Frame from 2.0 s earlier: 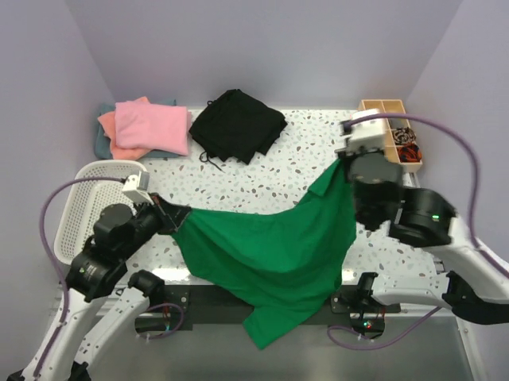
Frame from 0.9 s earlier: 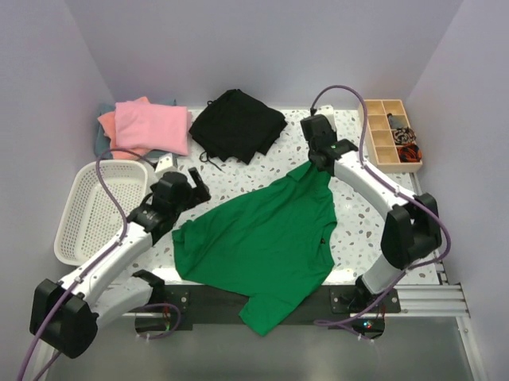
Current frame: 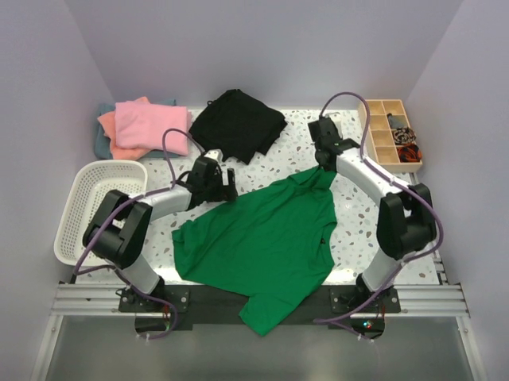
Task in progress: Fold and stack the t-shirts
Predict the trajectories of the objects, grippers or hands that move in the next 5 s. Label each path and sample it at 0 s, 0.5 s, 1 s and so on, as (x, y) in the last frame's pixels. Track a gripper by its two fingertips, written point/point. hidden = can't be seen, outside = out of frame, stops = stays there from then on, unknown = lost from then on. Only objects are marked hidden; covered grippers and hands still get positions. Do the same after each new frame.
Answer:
green t-shirt: (265, 246) (267, 240) (267, 240) (268, 240) (275, 240) (277, 240) (276, 239) (276, 239) (283, 236) (293, 238) (296, 239)
robot's left gripper: (214, 195)/(236, 195) (222, 196)/(232, 196) (226, 196)/(229, 196) (234, 203)/(234, 203) (252, 226)/(252, 226) (231, 240)/(251, 247) (204, 213)/(230, 213) (217, 224)/(229, 226) (231, 224)/(231, 224) (266, 259)/(267, 259) (255, 263)/(268, 284)
robot's right gripper: (335, 161)/(335, 161) (321, 131)/(347, 131) (298, 178)/(323, 177) (295, 206)/(319, 207) (302, 203)/(326, 205) (303, 200)/(327, 202) (303, 200)/(327, 201) stops

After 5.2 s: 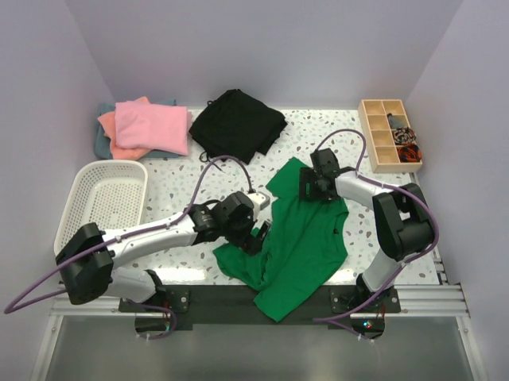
green t-shirt: (296, 239) (296, 239) (296, 239) (296, 239) (294, 238) (288, 233) (281, 230) (277, 230) (276, 230) (271, 227) (261, 221)
robot's left gripper: (240, 234)/(261, 250) (241, 227)/(262, 242) (253, 228)/(272, 245) (251, 238)/(269, 254) (258, 250)/(263, 254) (215, 205)/(215, 205) (166, 232)/(197, 226) (216, 201)/(243, 206) (226, 197)/(249, 204) (234, 194)/(234, 194) (222, 168)/(222, 168)
robot's right gripper: (302, 197)/(326, 198) (302, 197)/(325, 198) (302, 196)/(325, 197) (302, 196)/(325, 197) (302, 196)/(325, 197) (302, 195)/(325, 196) (302, 194)/(324, 195) (301, 193)/(324, 194) (301, 193)/(324, 194) (301, 193)/(324, 194) (296, 190)/(318, 190)

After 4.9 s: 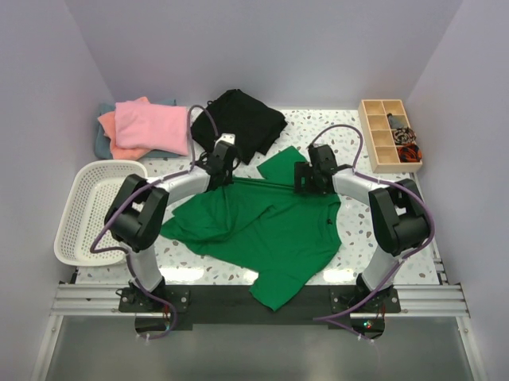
green t-shirt: (262, 223) (257, 216) (254, 214) (254, 214) (255, 215) (266, 225) (266, 225) (266, 225) (265, 225) (267, 228) (273, 232)
robot's left gripper: (222, 176)/(222, 176) (215, 156)/(215, 156) (186, 137)/(193, 137) (198, 184)/(207, 183) (196, 196)/(204, 195) (197, 193)/(207, 192) (193, 186)/(205, 184) (188, 185)/(200, 183) (185, 165)/(195, 163) (189, 156)/(198, 153) (208, 183)/(223, 180)
robot's right gripper: (297, 190)/(319, 191) (292, 188)/(314, 189) (294, 190)/(317, 190) (283, 209)/(307, 204) (271, 231)/(294, 228) (306, 261)/(334, 262) (295, 222)/(324, 220) (269, 247)/(294, 242) (272, 252)/(297, 249) (285, 265)/(312, 262) (293, 201)/(319, 202)

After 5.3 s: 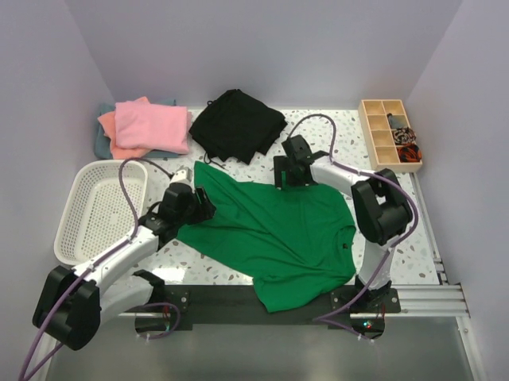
green t-shirt: (277, 234) (279, 231) (284, 220) (289, 214) (283, 219) (277, 223) (276, 224) (276, 224) (276, 224) (276, 224) (272, 220)
robot's left gripper: (200, 211)/(215, 208) (199, 227)/(214, 222) (208, 232)/(228, 226) (223, 257)/(243, 250) (201, 264)/(227, 257) (179, 190)/(205, 180) (177, 174)/(201, 166) (188, 169)/(209, 164) (198, 170)/(206, 168) (201, 170)/(201, 170) (192, 155)/(193, 155)
robot's right gripper: (280, 184)/(305, 183) (283, 172)/(306, 173) (298, 151)/(320, 155) (307, 144)/(328, 148) (308, 153)/(332, 156) (317, 165)/(342, 170) (325, 143)/(348, 149) (327, 147)/(347, 153) (327, 148)/(332, 150) (326, 147)/(326, 147) (331, 141)/(331, 141)

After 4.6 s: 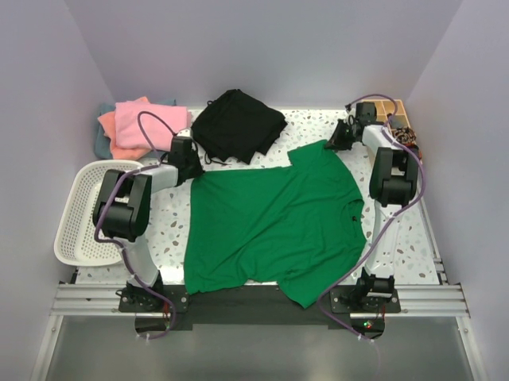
green t-shirt: (276, 224) (271, 220) (271, 222) (271, 229) (270, 235) (270, 239) stops
robot's left gripper: (200, 170)/(200, 169) (192, 154)/(193, 154) (190, 160)/(190, 160) (189, 175)/(189, 175) (191, 186)/(191, 186) (188, 205)/(188, 205) (181, 209)/(191, 206) (194, 196)/(204, 193) (203, 201)/(213, 199) stops
robot's right gripper: (326, 147)/(326, 147) (330, 141)/(330, 141) (328, 153)/(328, 153) (336, 166)/(336, 166) (341, 191)/(341, 191) (349, 206)/(349, 206) (342, 207)/(356, 215) (333, 196)/(344, 202) (315, 192)/(325, 197) (310, 196)/(311, 197) (310, 201)/(310, 201)

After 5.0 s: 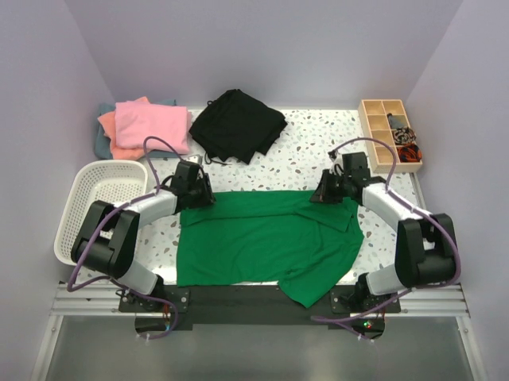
robot's right gripper: (310, 199)/(310, 199) (307, 237)/(308, 238) (315, 223)/(332, 228) (323, 212)/(340, 216) (321, 209)/(336, 212) (320, 223)/(333, 226) (322, 240)/(332, 243) (318, 209)/(338, 215) (319, 234)/(336, 239) (318, 247)/(333, 251) (318, 212)/(338, 218)

